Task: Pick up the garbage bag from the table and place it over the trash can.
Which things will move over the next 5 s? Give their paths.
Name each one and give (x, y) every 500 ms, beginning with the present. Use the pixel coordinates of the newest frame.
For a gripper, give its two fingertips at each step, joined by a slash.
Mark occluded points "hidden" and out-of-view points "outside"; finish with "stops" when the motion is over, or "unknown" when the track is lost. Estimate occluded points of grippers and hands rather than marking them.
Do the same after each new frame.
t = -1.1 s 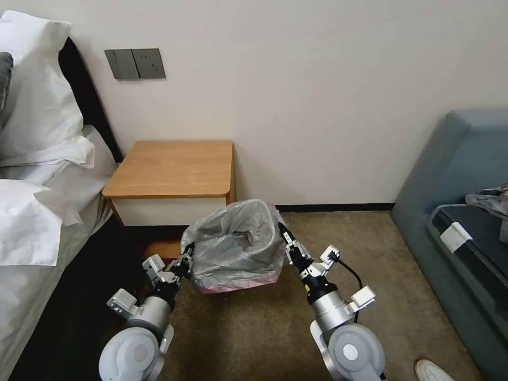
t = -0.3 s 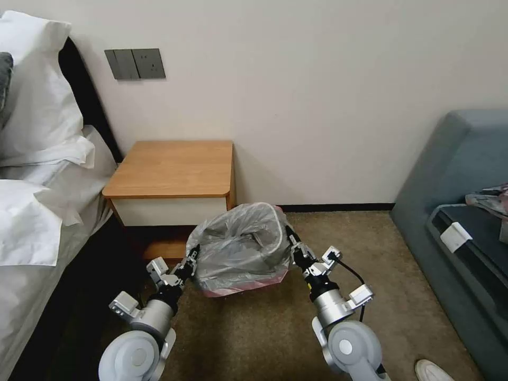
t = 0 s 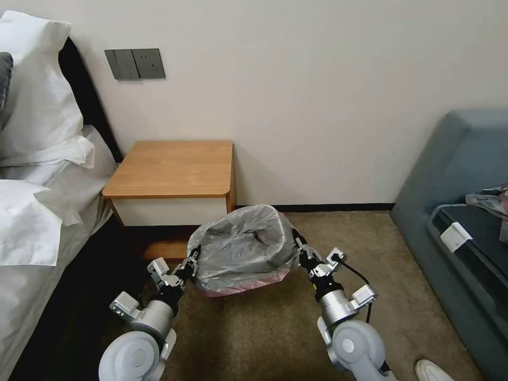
translucent gray garbage bag: (242, 252) (245, 252) (239, 245) (230, 256) (226, 259) (225, 257) (225, 258) (225, 260) (224, 261) (222, 262) (220, 264)
green rectangular trash can: (244, 256) (245, 256) (239, 252) (230, 260) (227, 262) (226, 260) (226, 261) (226, 262) (224, 263) (223, 265) (221, 266)
robot's left gripper: (198, 245)/(199, 244) (198, 245)/(200, 243) (193, 240)/(194, 239) (188, 241)/(190, 241) (185, 236)/(187, 236) (186, 235)/(189, 235) (186, 235)/(188, 235) (187, 237)/(189, 237) (185, 239)/(187, 239) (183, 242)/(185, 242) (180, 244)/(183, 244)
robot's right gripper: (293, 231)/(292, 230) (298, 236)/(298, 236) (318, 237)/(305, 237) (323, 203)/(289, 223) (272, 209)/(260, 231) (242, 239)/(242, 240) (226, 252)/(226, 253) (219, 253)/(219, 253) (213, 259)/(213, 259) (210, 265)/(210, 265) (204, 268)/(204, 268)

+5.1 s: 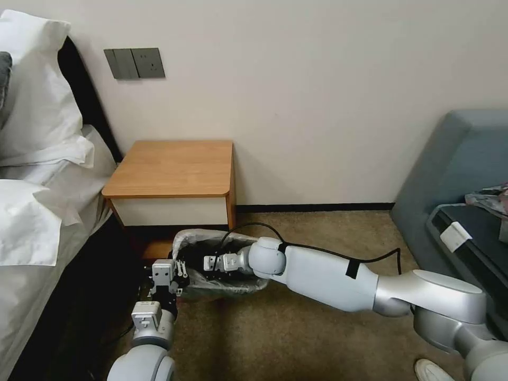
translucent gray garbage bag: (220, 264) (215, 265) (229, 278) (240, 291) (244, 301) (242, 305) stops
green rectangular trash can: (221, 267) (216, 268) (229, 280) (240, 293) (243, 304) stops
robot's left gripper: (179, 243)/(181, 243) (173, 246)/(176, 246) (184, 256)/(186, 256) (198, 270)/(200, 269) (201, 283)/(203, 282) (196, 286)/(207, 283) (179, 290)/(208, 279) (156, 255)/(191, 247) (151, 259)/(186, 255) (154, 254)/(189, 250) (154, 254)/(189, 251)
robot's right gripper: (203, 269)/(203, 269) (206, 262)/(206, 262) (244, 227)/(238, 235) (308, 207)/(281, 215) (311, 211)/(277, 220) (309, 212)/(275, 223) (310, 219)/(277, 229) (316, 241)/(281, 246) (339, 248)/(303, 252) (343, 252)/(308, 255) (343, 252)/(307, 255)

